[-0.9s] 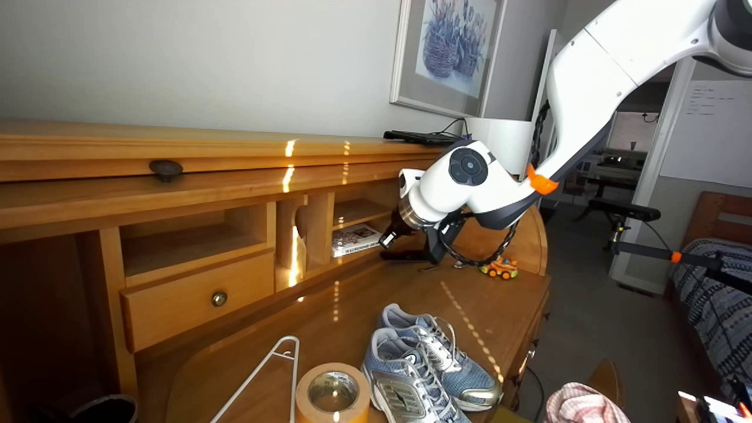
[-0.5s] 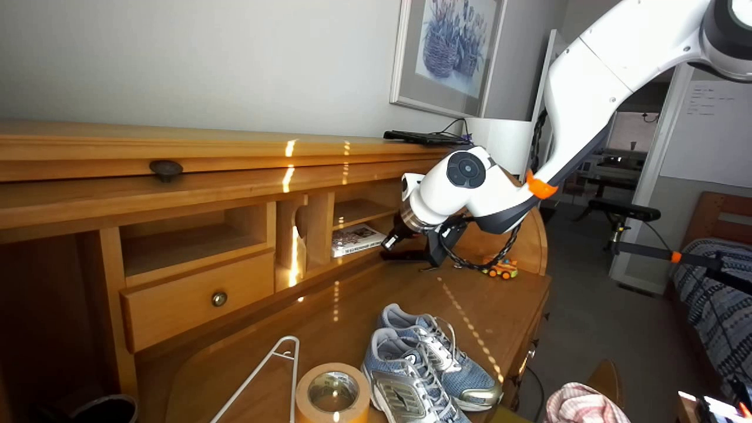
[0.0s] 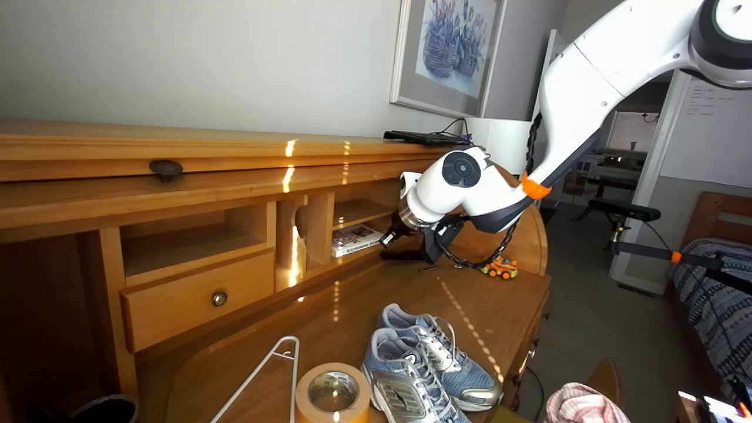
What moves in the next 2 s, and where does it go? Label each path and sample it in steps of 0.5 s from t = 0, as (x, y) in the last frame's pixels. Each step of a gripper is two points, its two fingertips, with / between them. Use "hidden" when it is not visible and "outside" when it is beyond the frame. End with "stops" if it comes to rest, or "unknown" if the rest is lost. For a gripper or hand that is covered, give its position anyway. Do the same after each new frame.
gripper: (386, 240)/(385, 240) (389, 243)/(389, 243) (424, 252)/(424, 252) (467, 283)/(466, 283) (480, 266)/(480, 266)

